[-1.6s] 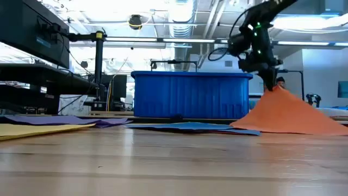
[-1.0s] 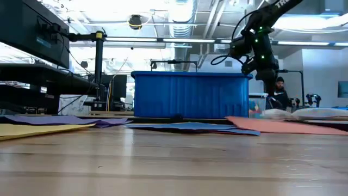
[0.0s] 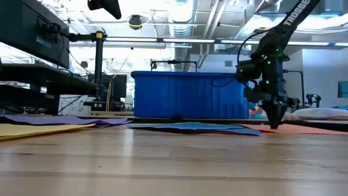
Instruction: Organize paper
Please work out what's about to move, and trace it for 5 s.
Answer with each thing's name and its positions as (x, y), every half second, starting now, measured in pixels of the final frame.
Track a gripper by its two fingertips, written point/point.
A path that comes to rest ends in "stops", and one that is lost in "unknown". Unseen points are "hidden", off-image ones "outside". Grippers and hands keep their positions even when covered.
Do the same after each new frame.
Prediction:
blue paper sheet: (184, 126) (184, 126) (184, 126) (184, 126) (178, 129) (177, 130) (177, 130) (177, 130) (170, 114) (168, 112) (177, 130)
yellow paper sheet: hidden hidden hidden hidden (171, 130) (171, 130) (171, 130) (171, 130) (169, 119) (169, 118) (171, 130)
purple paper sheet: hidden hidden hidden hidden hidden hidden hidden hidden (181, 123) (186, 120) (179, 133)
blue paper sheet: (204, 130) (204, 130) (204, 130) (204, 130) (217, 132) (220, 132) (220, 132) (220, 132) (215, 131) (218, 132) (219, 132)
red paper sheets: (198, 132) (198, 132) (198, 132) (198, 132) (213, 135) stops
left gripper: (118, 19)/(120, 18) (125, 19)/(127, 18) (139, 48)/(140, 47) (163, 120)/(165, 119) (150, 118)/(152, 117) (150, 92)/(152, 91) (155, 105)/(157, 105) (160, 130)/(162, 129) stops
right gripper: (272, 128)/(275, 128) (271, 122)/(273, 122) (259, 102)/(261, 102) (231, 59)/(233, 60) (238, 41)/(241, 42) (252, 62)/(258, 66) (246, 94)/(256, 101) (235, 126)/(249, 134) (221, 112)/(234, 121) (214, 95)/(224, 109) (217, 77)/(230, 94)

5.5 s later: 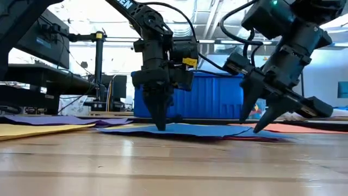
blue paper sheet: (177, 130) (177, 130) (174, 125) (177, 120) (217, 101) (239, 114) (261, 128) (283, 142) (301, 140) (320, 139) (331, 137)
yellow paper sheet: (171, 130) (171, 130) (179, 125) (185, 120) (209, 105) (227, 119) (246, 133) (264, 147) (245, 154) (227, 160) (205, 156)
purple paper sheet: (179, 133) (179, 133) (185, 131) (185, 131) (185, 130) (176, 130) (167, 129) (158, 129) (159, 129) (160, 129) (151, 128)
blue paper sheet: (219, 132) (219, 132) (219, 132) (219, 132) (219, 132) hidden hidden hidden hidden (188, 130) (175, 129)
red paper sheets: (215, 136) (215, 136) (215, 136) (215, 136) (215, 136) (202, 135) (189, 134) (177, 134) (175, 133) (174, 133) hidden
left gripper: (161, 130)/(163, 130) (161, 130)/(163, 130) (161, 130)/(163, 130) (164, 129)/(166, 128) (159, 97)/(161, 97) (173, 102)/(175, 101) (187, 107)/(190, 105) (202, 111)/(204, 109) (194, 121)/(196, 119) (187, 130)/(189, 129) (167, 131)/(169, 130)
right gripper: (241, 122)/(254, 132) (232, 124)/(245, 133) (217, 101)/(223, 115) (224, 91)/(220, 117) (233, 75)/(235, 76) (265, 77)/(269, 78) (298, 79)/(302, 79) (331, 81)/(335, 81) outside outside outside

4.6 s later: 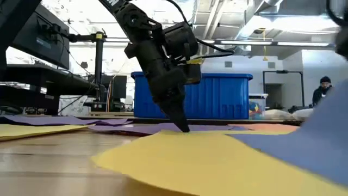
blue paper sheet: (324, 139) (333, 137) (334, 138) (334, 140) (332, 141) (331, 141) (329, 141) (330, 141) stops
yellow paper sheet: (223, 162) (200, 154) (195, 152) (194, 152) (194, 152) (193, 152) (192, 152) (191, 152) (188, 152) (169, 152) (179, 157)
purple paper sheet: (160, 128) (148, 128) (145, 127) (144, 127) (144, 127) (144, 127) (143, 127) (142, 127) (141, 127) stops
blue paper sheet: (188, 130) (172, 129) (169, 129) (169, 129) (169, 129) (168, 129) (167, 129) (167, 129) (166, 129) stops
red paper sheets: (174, 133) hidden hidden hidden hidden hidden hidden hidden hidden hidden (152, 131)
left gripper: (185, 132)/(188, 131) (162, 131)/(164, 130) (157, 130)/(159, 130) (157, 130)/(159, 130) (157, 130)/(159, 130) (156, 130)/(158, 130) (155, 130)/(157, 130) (154, 130)/(157, 130) (152, 130)/(154, 130) (164, 104)/(166, 103) (139, 136)/(141, 134)
right gripper: outside outside outside outside outside outside outside outside outside (295, 103)/(311, 113) (254, 118)/(276, 133)

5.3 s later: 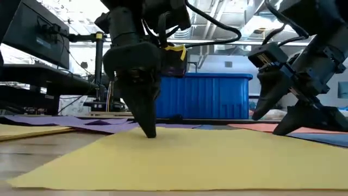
yellow paper sheet: (201, 158) (245, 146) (229, 109) (86, 75) (37, 73) (28, 79) (23, 78) (22, 82) (23, 92) (20, 99) (24, 108)
left gripper: (151, 138)/(153, 137) (166, 136)/(169, 135) (131, 60)/(133, 59) (146, 35)/(148, 34) (151, 37)/(153, 36) (146, 39)/(148, 37) (141, 37)/(143, 36) (141, 41)/(143, 40) (144, 43)/(146, 42) (146, 40)/(149, 39) (150, 40)/(152, 39)
right gripper: (254, 119)/(275, 134) (240, 120)/(254, 124) (239, 62)/(246, 66) (111, 14)/(115, 19) (45, 28)/(48, 33) (13, 57)/(14, 62) (0, 58)/(0, 63) (0, 65)/(0, 71) (0, 73)/(0, 87) (0, 76)/(4, 94) (0, 91)/(12, 108)

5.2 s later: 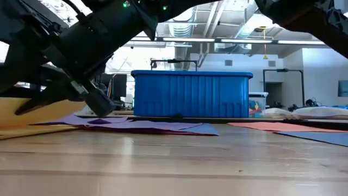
yellow paper sheet: (26, 113) (27, 121) (25, 126) (22, 128) (21, 127) (24, 128) stops
purple paper sheet: (139, 126) (139, 126) (139, 126) (139, 126) (139, 126) (139, 126) (139, 126) (139, 126) (139, 126) (142, 127) (153, 127)
blue paper sheet: (163, 129) (163, 129) (163, 129) (163, 129) (163, 129) (163, 129) (163, 129) (163, 129) (163, 129) (170, 129) (186, 129)
red paper sheets: (152, 131) (152, 131) (152, 131) (152, 131) (152, 131) (152, 131) (152, 131) (152, 131) (152, 131) (158, 132) (175, 132)
left gripper: (152, 41)/(154, 40) (156, 45)/(158, 44) (159, 45)/(161, 44) (161, 49)/(163, 48) (167, 39)/(169, 38) (177, 14)/(179, 13) outside (106, 36)/(108, 35) (130, 71)/(132, 70) (143, 120)/(146, 119) (161, 109)/(163, 108)
right gripper: (0, 98)/(15, 114) (34, 105)/(52, 117) (36, 119)/(54, 128) (35, 130)/(48, 135) (48, 119)/(53, 121) (108, 72)/(112, 74) (174, 31)/(178, 33) (204, 39)/(212, 41) (226, 66)/(237, 69) (224, 87)/(236, 92) (219, 93)/(232, 99)

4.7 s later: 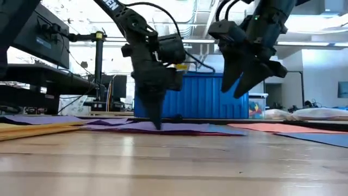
purple paper sheet: (150, 127) (154, 126) (154, 126) (155, 126) (157, 125) (160, 120) (160, 118) (159, 120) (166, 116) (145, 93) (101, 71)
blue paper sheet: (183, 130) (188, 128) (188, 128) (189, 128) (186, 128) (174, 128) stops
red paper sheets: (171, 132) (177, 131) (177, 131) (177, 131) (175, 131) (163, 131) stops
left gripper: (158, 130)/(160, 129) (164, 96)/(166, 95) (151, 113)/(152, 112) (149, 121)/(150, 120) (147, 127)/(149, 126) (147, 127)/(150, 126) (147, 127)/(150, 126) (148, 127)/(150, 126) (148, 113)/(150, 112) outside outside
right gripper: (223, 92)/(236, 98) (215, 93)/(229, 100) (200, 110)/(213, 115) (201, 118)/(215, 123) (199, 122)/(213, 129) (188, 114)/(197, 125) (180, 107)/(184, 122) (176, 108)/(177, 121) (177, 108)/(179, 112) (158, 82)/(160, 82) (119, 51)/(121, 52)

